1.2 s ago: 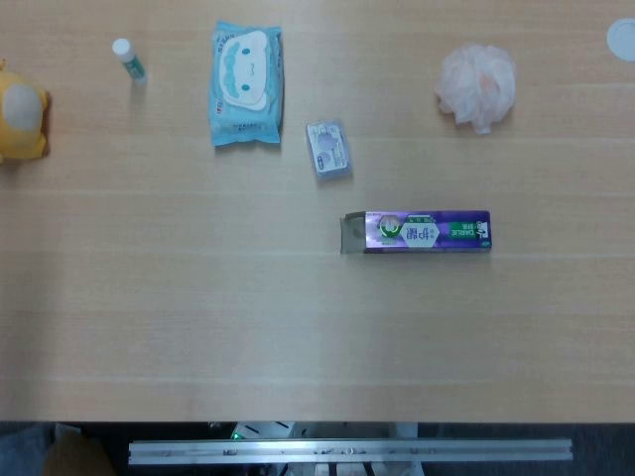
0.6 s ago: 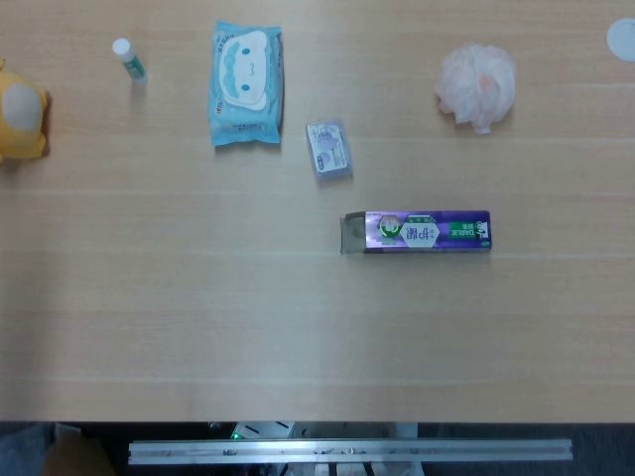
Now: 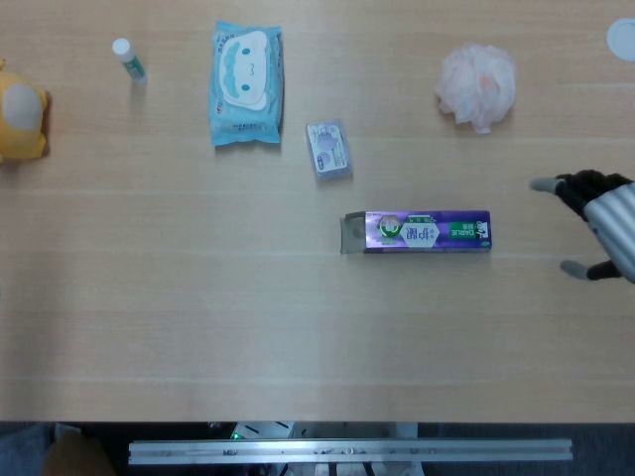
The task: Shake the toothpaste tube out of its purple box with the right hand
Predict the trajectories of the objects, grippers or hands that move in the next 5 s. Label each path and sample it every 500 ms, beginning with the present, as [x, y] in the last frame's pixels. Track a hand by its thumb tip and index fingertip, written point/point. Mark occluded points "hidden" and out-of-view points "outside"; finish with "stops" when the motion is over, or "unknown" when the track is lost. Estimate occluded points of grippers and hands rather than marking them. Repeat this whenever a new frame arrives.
purple toothpaste box: [419, 232] [419, 232] [419, 232] [419, 230] [419, 218] [422, 196] [431, 186] [456, 165] [487, 170] [503, 195] [504, 205]
purple toothpaste tube with white cap: hidden hidden hidden hidden hidden hidden [368, 214] [348, 207] stops
right robot hand: [563, 265]/[533, 184] [504, 268]/[465, 199] [484, 261]/[446, 200] [474, 253]/[442, 203] [474, 238]/[446, 194] [479, 211]/[447, 169] [486, 196]/[449, 156] [512, 183]/[481, 137] [544, 195]/[520, 145] [564, 220]/[540, 151] [575, 228]/[547, 131]

